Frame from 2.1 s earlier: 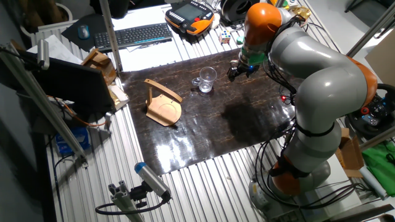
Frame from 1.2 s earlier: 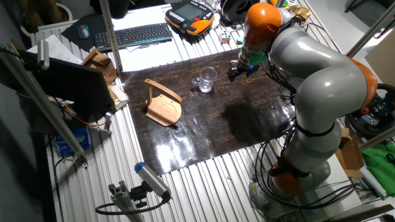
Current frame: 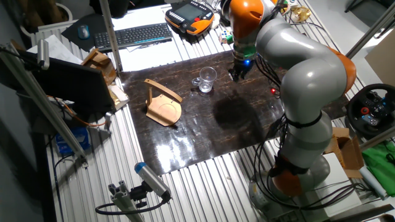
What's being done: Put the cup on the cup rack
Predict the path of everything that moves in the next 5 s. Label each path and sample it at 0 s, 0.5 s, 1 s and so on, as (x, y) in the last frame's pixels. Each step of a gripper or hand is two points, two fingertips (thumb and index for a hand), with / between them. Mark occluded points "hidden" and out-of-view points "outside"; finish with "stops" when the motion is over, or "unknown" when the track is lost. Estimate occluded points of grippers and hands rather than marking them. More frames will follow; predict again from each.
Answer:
gripper: (235, 81)/(241, 78) (238, 80)/(238, 80) (238, 80)/(238, 80) (238, 80)/(238, 80) (237, 80)/(237, 80) (237, 80)/(238, 80) (235, 78)/(235, 78) (231, 79)/(233, 79) (232, 78)/(232, 78) (232, 78)/(232, 78) (226, 78)/(226, 78)

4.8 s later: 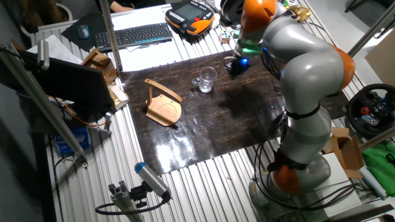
clear cup with handle: (206, 80) (206, 80) (206, 80) (206, 80) (206, 80) (206, 80) (205, 79) (202, 80) (194, 85) stops
human hand: (127, 7)/(133, 9) (121, 9)/(125, 11) (106, 12)/(103, 16) stops
gripper: (230, 78)/(230, 78) (219, 77)/(219, 77) (213, 73)/(220, 73) (210, 72)/(217, 71) (211, 73)/(218, 72) (210, 73)/(216, 71) (212, 73)/(213, 73) (208, 74)/(209, 74) (201, 79)/(201, 80) stops

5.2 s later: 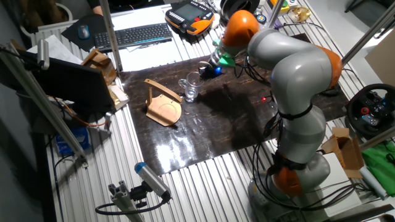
wooden cup rack: (164, 104) (164, 104) (164, 104) (164, 104) (164, 104) (164, 104) (164, 104) (164, 104) (168, 101) (171, 99) (172, 98)
human hand: (104, 12)/(102, 15) (104, 12)/(102, 15) (104, 12)/(102, 15) (108, 11)/(108, 14) (117, 9)/(121, 12) (124, 7)/(129, 10) (127, 8)/(131, 12) (139, 15)/(141, 27) (148, 46)/(148, 58) (156, 77)/(155, 88) (149, 47)/(146, 55)
gripper: (201, 81)/(201, 81) (201, 81)/(201, 81) (199, 80)/(205, 80) (200, 79)/(207, 79) (202, 78)/(208, 79) (204, 79)/(210, 79) stops

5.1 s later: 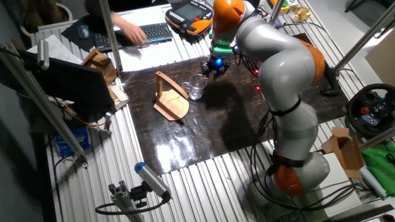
clear cup with handle: (196, 87) (196, 87) (196, 87) (196, 87) (196, 87) (196, 87) (196, 87) (199, 86) (206, 85) (214, 85) (218, 86)
human hand: (146, 38)/(144, 45) (130, 7)/(128, 12) (128, 10)/(126, 15) (128, 10)/(126, 15) (128, 10)/(126, 15) (128, 10)/(126, 15) (128, 10)/(126, 15) (128, 10)/(126, 15) (129, 10)/(126, 15) (136, 24)/(134, 31) (150, 55)/(147, 65)
gripper: (206, 79)/(213, 79) (206, 79)/(213, 79) (205, 79)/(212, 79) (197, 81)/(205, 81) (194, 82)/(201, 83) (199, 79)/(206, 79) (201, 80)/(207, 80) (206, 81)/(207, 81) (215, 79)/(216, 79) (224, 80)/(224, 80) (227, 83)/(228, 83)

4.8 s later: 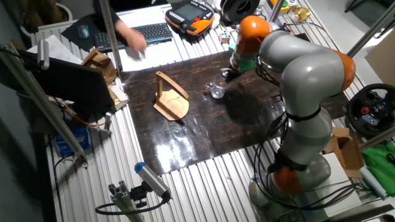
clear cup with handle: (218, 86) (218, 86) (217, 86) (217, 86) (218, 86) (219, 86) (219, 86) (219, 86) (216, 86) (210, 86) (205, 87)
wooden cup rack: (172, 98) (173, 97) (176, 96) (184, 95) stops
human hand: (146, 47)/(144, 57) (155, 66)/(152, 77) (164, 81)/(162, 92) (170, 72)/(168, 82) (148, 35)/(147, 41) (126, 17)/(124, 23) (122, 14)/(120, 19) stops
gripper: (226, 81)/(227, 81) (225, 82)/(228, 82) (225, 81)/(227, 81) (223, 81)/(226, 80) (223, 81)/(227, 80) (212, 77)/(219, 77) (211, 77)/(217, 77) (212, 79)/(217, 79) (213, 81)/(214, 81) (208, 79)/(209, 80) (201, 78)/(202, 79)

